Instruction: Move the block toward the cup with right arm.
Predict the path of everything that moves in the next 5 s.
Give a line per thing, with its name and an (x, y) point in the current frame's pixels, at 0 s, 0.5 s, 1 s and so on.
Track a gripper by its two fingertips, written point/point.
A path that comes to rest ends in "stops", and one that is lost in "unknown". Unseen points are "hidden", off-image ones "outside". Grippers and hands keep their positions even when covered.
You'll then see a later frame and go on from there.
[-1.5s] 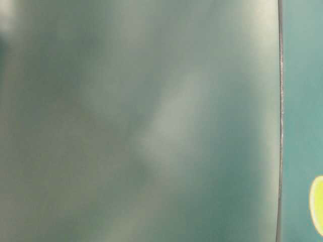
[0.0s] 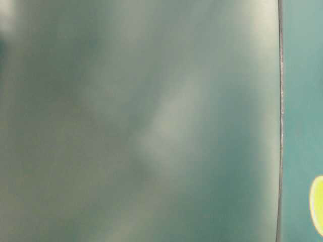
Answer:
orange block: hidden hidden hidden hidden hidden hidden hidden (296, 5) (278, 53) (255, 112) (233, 165)
robot's right gripper: outside outside (283, 18)/(277, 4) (300, 2)/outside outside outside outside (313, 5)/outside (258, 55)/(254, 36) (248, 123)/(241, 107) (233, 184)/(222, 169)

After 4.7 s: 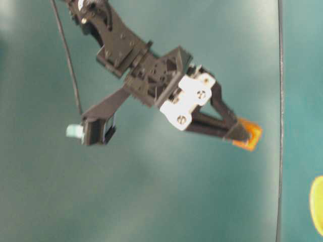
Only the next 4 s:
orange block: (247, 134) (225, 184) (216, 207) (224, 211) (222, 212) (221, 213) (224, 211) stops
robot's right gripper: (246, 147)/(236, 132) (224, 199)/(214, 183) (213, 223)/(205, 205) (221, 226)/(211, 208) (219, 230)/(210, 211) (220, 230)/(210, 211) (223, 226)/(213, 208) stops

